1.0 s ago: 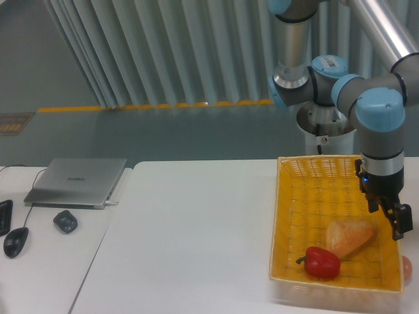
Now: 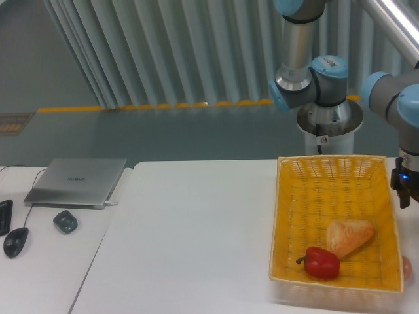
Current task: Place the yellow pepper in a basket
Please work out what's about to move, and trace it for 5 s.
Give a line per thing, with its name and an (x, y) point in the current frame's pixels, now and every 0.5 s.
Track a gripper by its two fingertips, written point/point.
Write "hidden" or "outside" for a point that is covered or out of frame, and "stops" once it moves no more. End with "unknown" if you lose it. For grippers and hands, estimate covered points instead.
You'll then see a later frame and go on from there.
yellow pepper: hidden hidden hidden hidden hidden hidden hidden hidden hidden (418, 218) (377, 202)
gripper: outside/(407, 206) outside/(418, 204) outside outside outside outside outside outside outside outside (382, 203)/(377, 199)

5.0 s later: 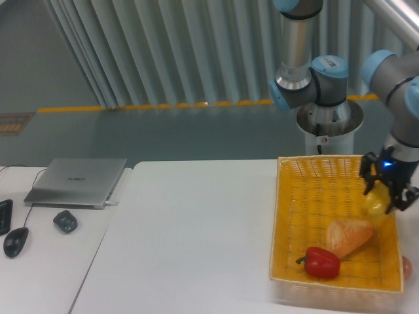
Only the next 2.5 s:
yellow pepper: (377, 202) (348, 201) (324, 201) (317, 206) (316, 209) (316, 209)
gripper: (382, 203)/(377, 199) (362, 208)/(339, 185) (364, 208)/(340, 184) (381, 212)/(356, 189) (384, 215)/(358, 192) (383, 216)/(357, 193)

